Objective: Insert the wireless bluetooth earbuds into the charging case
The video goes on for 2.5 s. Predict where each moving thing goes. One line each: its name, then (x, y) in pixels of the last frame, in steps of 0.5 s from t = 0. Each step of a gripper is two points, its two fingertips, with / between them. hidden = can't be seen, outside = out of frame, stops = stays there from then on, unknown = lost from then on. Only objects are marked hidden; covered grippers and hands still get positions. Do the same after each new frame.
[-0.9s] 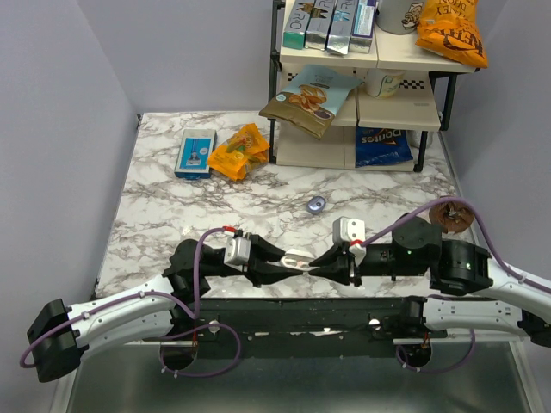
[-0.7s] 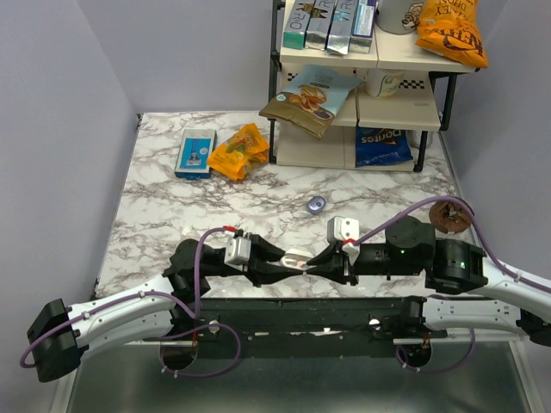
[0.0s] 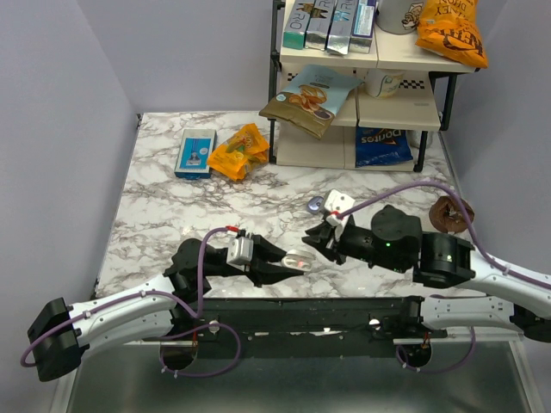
white earbud charging case: (298, 260) (297, 264) (301, 247) (302, 218) hidden (291, 220)
robot's left gripper: (304, 261)/(304, 271) (304, 261)/(304, 271) (306, 246)/(308, 254) (301, 224)/(306, 225) (298, 219)/(305, 220) (280, 218)/(293, 218)
robot's right gripper: (303, 237)/(306, 232) (300, 254)/(302, 248) (315, 229)/(323, 218) (317, 223)/(330, 215) (322, 223)/(335, 216) (323, 222)/(337, 215)

